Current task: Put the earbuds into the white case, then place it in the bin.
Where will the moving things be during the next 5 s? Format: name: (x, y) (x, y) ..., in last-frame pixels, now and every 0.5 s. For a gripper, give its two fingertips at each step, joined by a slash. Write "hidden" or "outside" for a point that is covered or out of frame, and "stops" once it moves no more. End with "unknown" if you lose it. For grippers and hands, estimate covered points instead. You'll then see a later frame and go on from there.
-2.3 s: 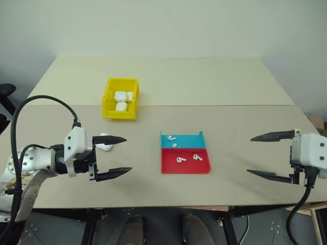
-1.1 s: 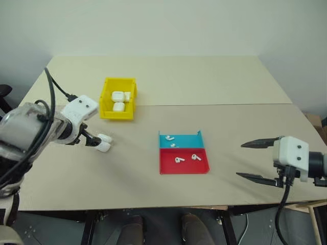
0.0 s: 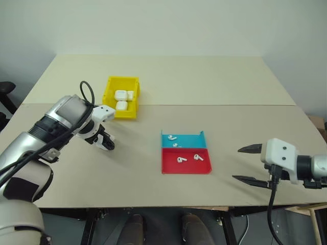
white earbud charging case: (105, 142) (105, 142) (110, 131) (137, 114) (152, 134) (150, 157) (148, 167) (147, 177) (147, 181) (147, 182) (149, 178)
left gripper: (101, 134)/(112, 148) (101, 135)/(111, 149) (106, 125)/(115, 139) (132, 109)/(145, 125) (146, 127)/(161, 146) (146, 148)/(158, 169) (146, 156)/(155, 178) (146, 165)/(152, 187) (146, 169)/(152, 192) (146, 170)/(152, 193) (147, 166)/(154, 189)
right gripper: (238, 151)/(232, 176) (238, 152)/(232, 177) (238, 152)/(233, 176) (230, 148)/(229, 175) (208, 149)/(213, 175) (193, 152)/(199, 174) (186, 153)/(190, 170) (179, 153)/(181, 165) (178, 155)/(180, 165) (179, 157)/(180, 163) (179, 148)/(180, 154)

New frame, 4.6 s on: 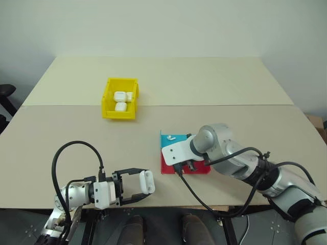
white earbud charging case: (147, 182) (149, 177) (151, 171) (156, 160) (165, 151) (167, 149) (168, 149) (162, 156) (150, 168) (148, 173) (150, 176)
white earbud: hidden hidden hidden (184, 117) (182, 116) (173, 129) (170, 138) (163, 147) (152, 161) (150, 167) (152, 170)
left gripper: (146, 170)/(152, 193) (147, 165)/(155, 188) (148, 159)/(157, 182) (153, 148)/(164, 173) (162, 137)/(172, 166) (164, 135)/(175, 164) (165, 136)/(176, 165) (159, 143)/(168, 171) (149, 155)/(155, 180) (147, 161)/(153, 185) (149, 164)/(155, 187)
right gripper: (179, 157)/(180, 162) (180, 146)/(180, 152) (180, 134)/(179, 141) (182, 112)/(180, 121) (180, 109)/(178, 120) (172, 122)/(169, 133) (168, 131)/(167, 143) (168, 127)/(168, 140) (168, 118)/(171, 132) (165, 125)/(169, 135) (163, 133)/(167, 141)

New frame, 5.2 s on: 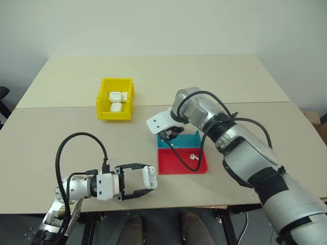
white earbud charging case: (150, 177) (149, 178) (149, 177) (149, 177) (150, 172) (153, 164) (155, 157) (164, 140) (171, 132) (177, 124) (176, 127)
white earbud: (152, 171) (151, 171) (151, 171) (151, 170) (152, 165) (154, 158) (156, 151) (165, 134) (172, 125) (178, 117) (178, 120)
white earbud: hidden hidden hidden hidden hidden hidden hidden hidden hidden (184, 119) (182, 127)
left gripper: (149, 165)/(154, 188) (148, 165)/(154, 189) (147, 165)/(153, 188) (147, 165)/(153, 188) (148, 160)/(155, 183) (149, 153)/(158, 176) (151, 145)/(161, 168) (158, 130)/(172, 154) (164, 122)/(180, 148) (170, 113)/(187, 142) (170, 116)/(186, 144)
right gripper: (163, 134)/(167, 142) (165, 135)/(167, 142) (165, 135)/(167, 142) (165, 136)/(167, 141) (166, 129)/(168, 135) (169, 118)/(169, 124) (171, 107)/(171, 113) (181, 100)/(178, 107) (182, 107)/(180, 115) (184, 115)/(181, 123) (185, 119)/(182, 130)

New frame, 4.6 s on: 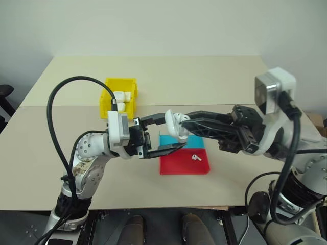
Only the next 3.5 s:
white earbud charging case: (177, 126) (176, 127) (177, 130) (184, 131) (191, 133) (168, 97) (131, 52) hidden
white earbud: (184, 121) (182, 129) (180, 135) hidden hidden hidden hidden hidden
left gripper: (170, 115)/(187, 143) (170, 116)/(186, 144) (171, 120)/(185, 146) (179, 121)/(189, 145) (186, 122)/(194, 145) (160, 90)/(174, 106) (117, 62)/(138, 67) (110, 78)/(134, 81)
right gripper: (184, 115)/(181, 124) (185, 119)/(182, 131) (190, 122)/(187, 135) (186, 123)/(185, 132) (183, 124)/(182, 128) (191, 112)/(190, 115) (204, 114)/(203, 116) (204, 121)/(204, 123)

